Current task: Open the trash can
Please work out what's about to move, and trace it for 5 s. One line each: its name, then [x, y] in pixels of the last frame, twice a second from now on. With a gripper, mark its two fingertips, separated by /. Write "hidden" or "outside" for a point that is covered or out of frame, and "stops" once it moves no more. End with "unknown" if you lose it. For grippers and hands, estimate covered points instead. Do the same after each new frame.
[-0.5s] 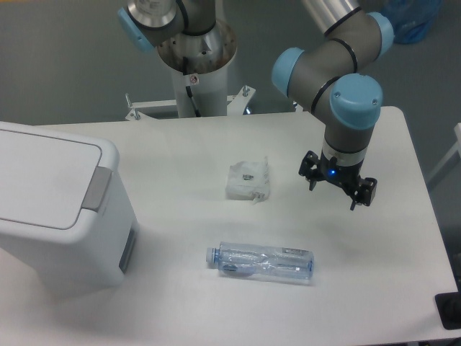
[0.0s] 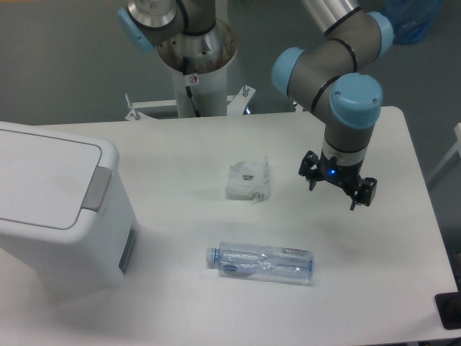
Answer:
gripper: [353, 205]/[315, 188] [341, 212]/[303, 195] [316, 221]/[274, 209] [262, 227]/[217, 211] [196, 214]/[147, 192] [171, 202]/[119, 179] [156, 214]/[106, 190] [152, 221]/[102, 197] [151, 221]/[102, 196] [185, 223]/[133, 198] [302, 211]/[254, 201]

